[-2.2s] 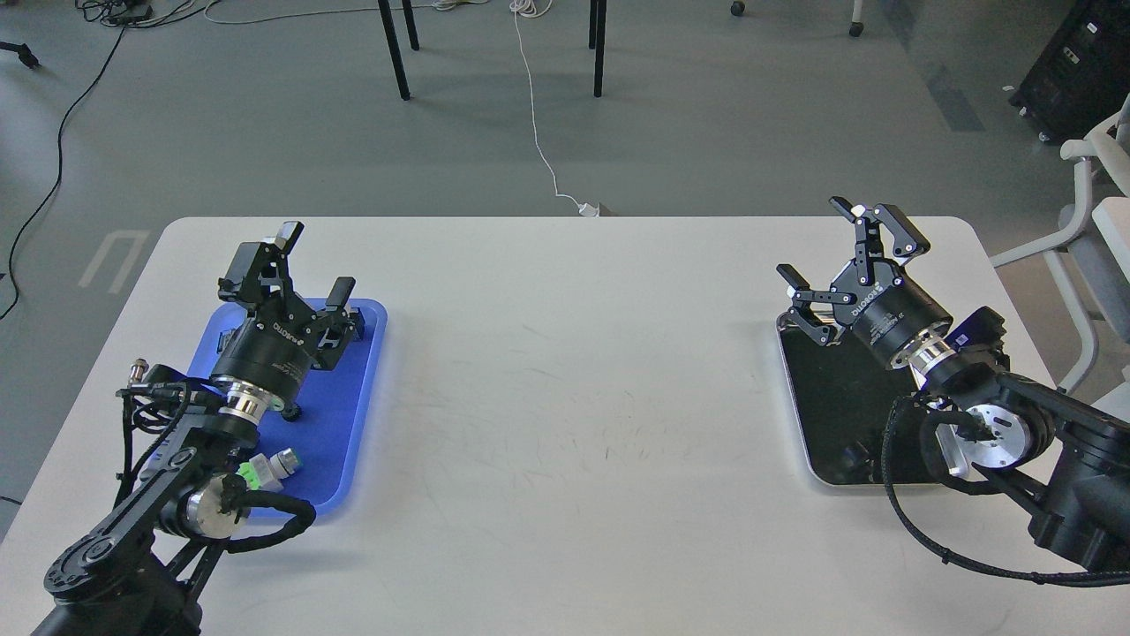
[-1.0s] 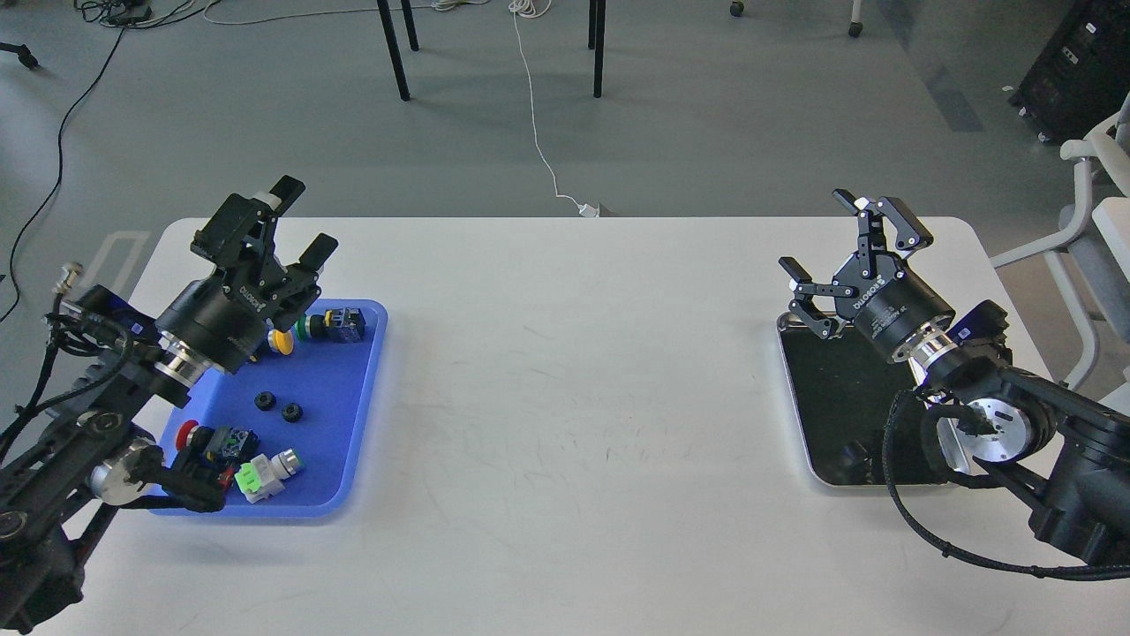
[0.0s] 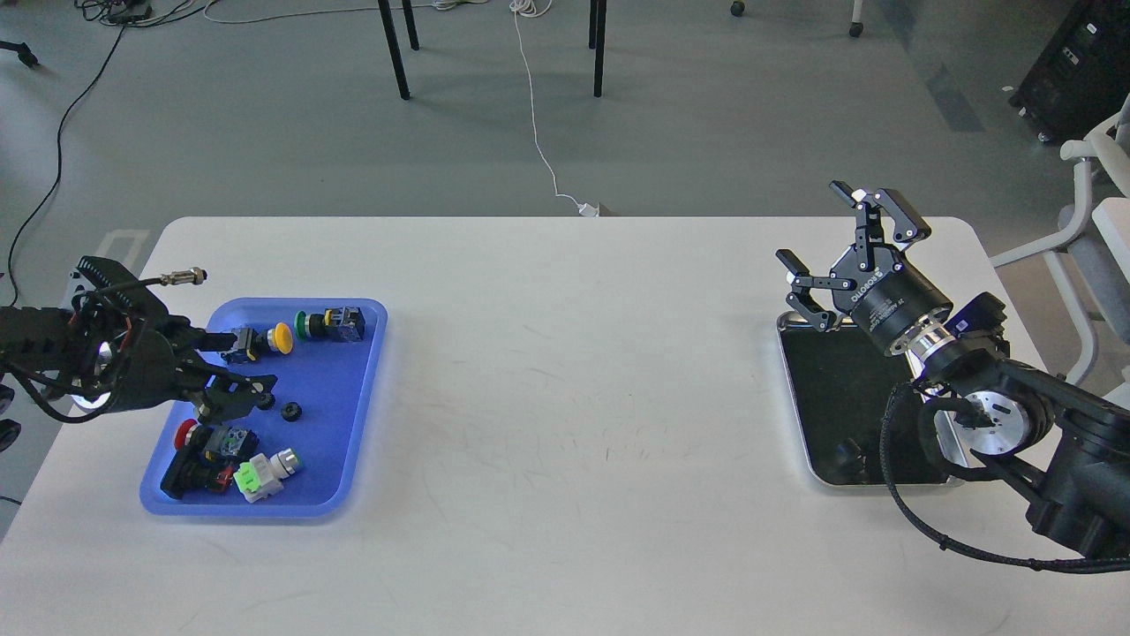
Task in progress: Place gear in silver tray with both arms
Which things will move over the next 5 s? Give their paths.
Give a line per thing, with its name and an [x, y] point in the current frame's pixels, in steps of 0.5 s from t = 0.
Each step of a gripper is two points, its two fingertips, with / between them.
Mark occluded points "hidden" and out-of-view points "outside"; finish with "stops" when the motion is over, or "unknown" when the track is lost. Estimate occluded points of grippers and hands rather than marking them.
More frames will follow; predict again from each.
small black gear: [291, 412] [291, 412] [291, 412] [295, 405] [301, 393] [307, 380] [469, 306] [600, 354] [608, 376] [596, 385] [596, 401]
robot's left gripper: [271, 381]/[233, 345] [317, 405]/[288, 376] [313, 420]/[289, 395] [306, 421]/[282, 398] [291, 414]/[286, 409] [307, 390]/[302, 385] [492, 314]/[488, 306] [602, 359]/[599, 351] [606, 374]/[603, 365] [599, 389]/[597, 380] [597, 421]/[592, 394]
robot's right gripper: [833, 186]/[783, 248] [833, 187]/[783, 249] [834, 188]/[784, 250] [835, 188]/[785, 250] [833, 188]/[783, 250] [834, 187]/[784, 249] [843, 185]/[793, 248] [863, 184]/[808, 244] [885, 188]/[828, 247] stops

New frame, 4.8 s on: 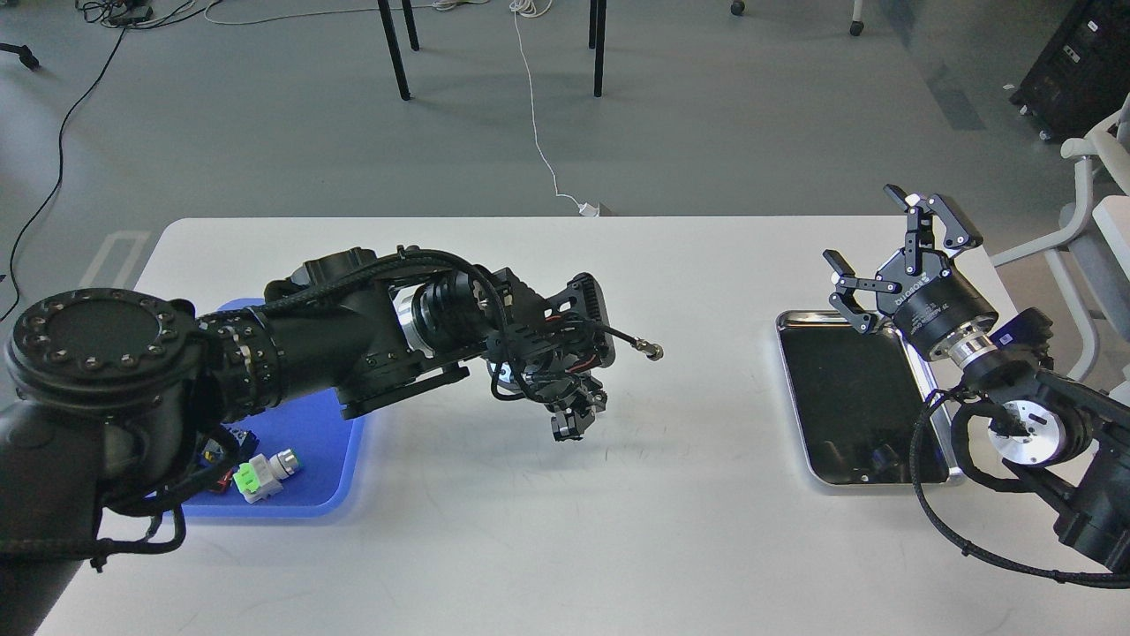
robot's left gripper: [599, 408]/[596, 393] [599, 435]/[588, 378] [684, 320]/[639, 297] [427, 206]/[434, 259] [292, 215]/[324, 271] [270, 215]/[306, 270] stops
robot's right gripper: [887, 189]/[830, 248] [887, 189]/[830, 248] [880, 192]/[825, 252] [854, 190]/[806, 253] [670, 240]/[687, 287] [558, 416]/[600, 377] [577, 426]/[602, 371] [587, 438]/[606, 394] [592, 423]/[607, 391] [593, 419]/[602, 401] [596, 414]/[600, 407]

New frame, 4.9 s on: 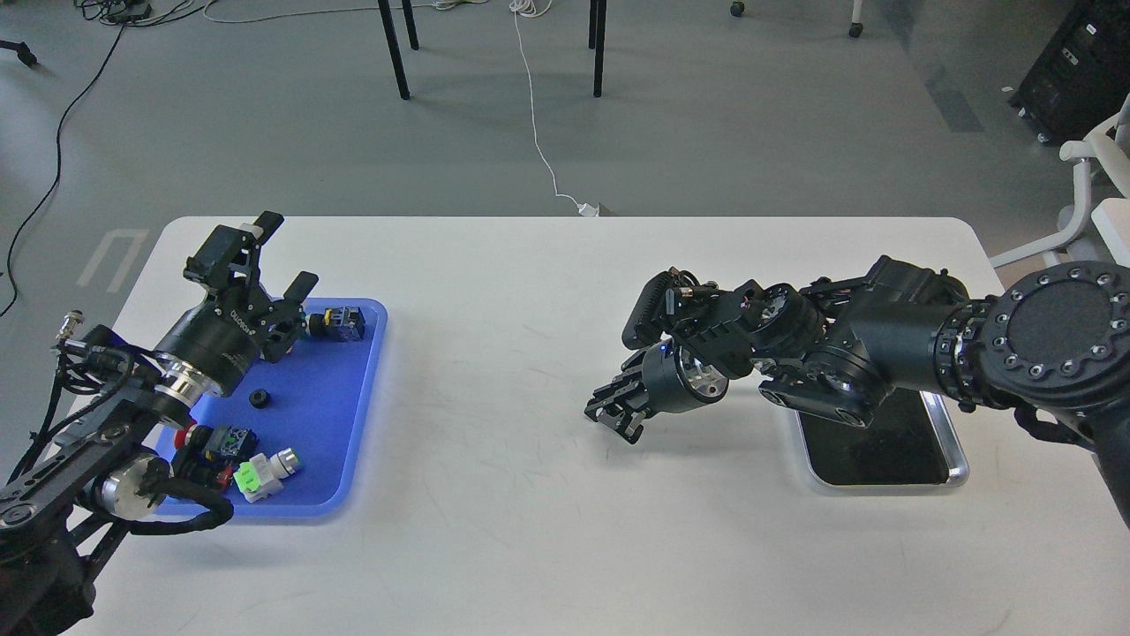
small black gear: [595, 408] [647, 358] [791, 356] [842, 374] [839, 374] [837, 373] [837, 373] [837, 373] hidden hidden hidden
small black gear: [260, 399] [260, 399] [260, 399] [260, 399] [260, 399] [260, 399] [260, 399] hidden hidden [260, 399] [275, 380]
robot's left gripper: [271, 218]/[308, 273] [274, 218]/[310, 274] [283, 220]/[320, 275] [294, 222]/[331, 277] [295, 223]/[333, 277] [296, 218]/[334, 273] [299, 209]/[336, 264] [403, 286]/[385, 313] [296, 391]/[249, 355] [269, 404]/[232, 378] [269, 409]/[245, 393]
robot's right gripper: [596, 414]/[600, 407] [590, 374]/[594, 365] [819, 363]/[825, 355] [858, 384]/[866, 376] [833, 381]/[854, 356] [797, 344]/[841, 306] [770, 216]/[792, 254] [800, 213]/[767, 273] [785, 212]/[749, 273] stops

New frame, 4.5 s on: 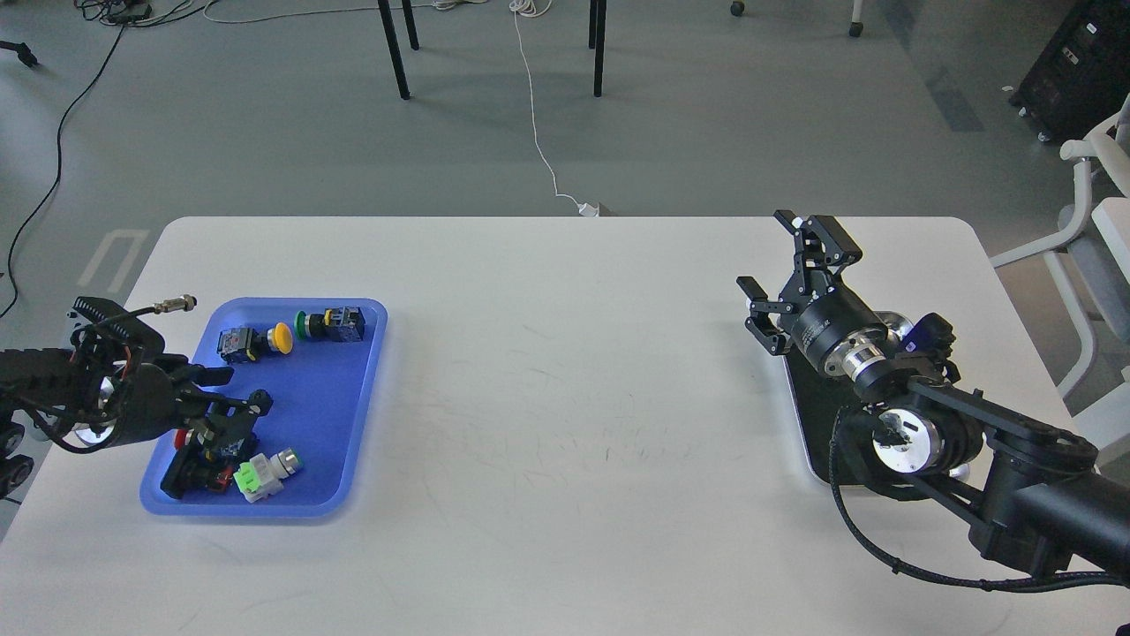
small black gear: [260, 399] [276, 380] [292, 360] [411, 328] [575, 381] [621, 416] [617, 432] hidden [613, 435] stops
robot's left gripper: [269, 404]/[232, 378] [269, 409]/[246, 394] [269, 403]/[262, 398] [384, 311]/[378, 304] [592, 392]/[588, 381] [630, 422]/[626, 412] [620, 439]/[615, 423] [629, 462]/[611, 399] [658, 298]/[617, 304] [369, 208]/[397, 265] [268, 226]/[315, 280]
robot's right gripper: [779, 213]/[743, 274] [779, 213]/[744, 274] [779, 213]/[744, 274] [797, 197]/[757, 258] [844, 211]/[798, 269] [856, 213]/[807, 270] [857, 213]/[808, 270] [857, 210]/[808, 267] [856, 207]/[806, 264] [829, 200]/[785, 260] [621, 271]/[655, 294]

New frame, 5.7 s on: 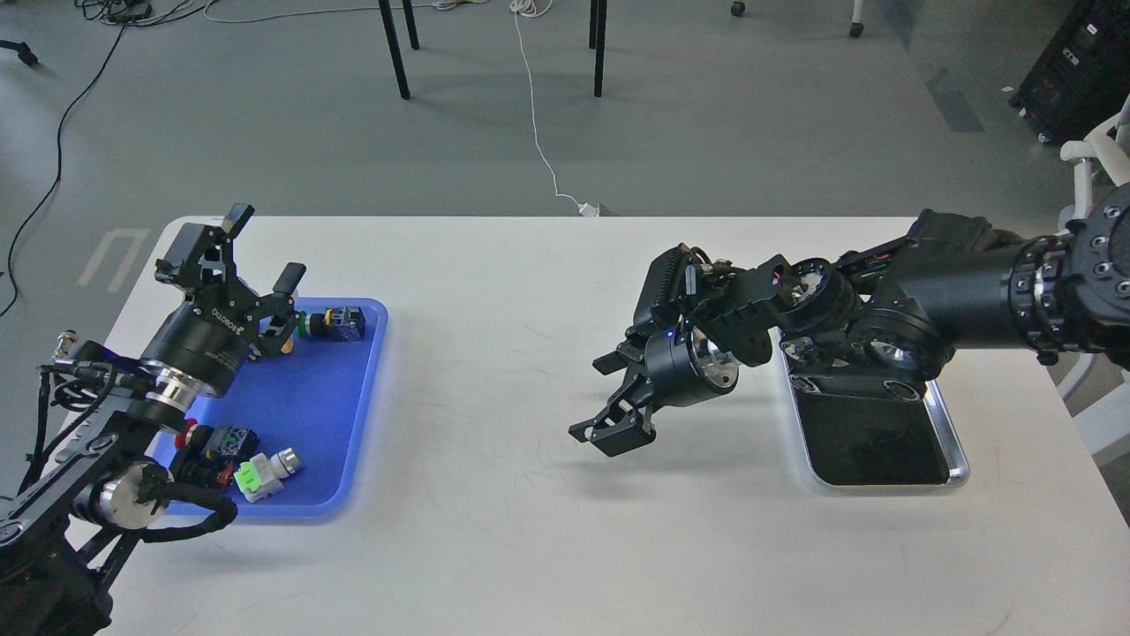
small black gear: hidden [613, 435] [613, 435] [613, 435] [612, 435] [644, 402] [721, 353] [882, 408] [886, 418] stops
robot's right gripper: [579, 436]/[600, 376] [586, 462]/[601, 407] [595, 457]/[608, 412] [601, 460]/[612, 421] [607, 448]/[611, 436] [602, 440]/[605, 432] [736, 356]/[740, 348] [882, 412]/[887, 405] [867, 438]/[879, 420] [830, 416]/[866, 368] [740, 193]/[765, 228]

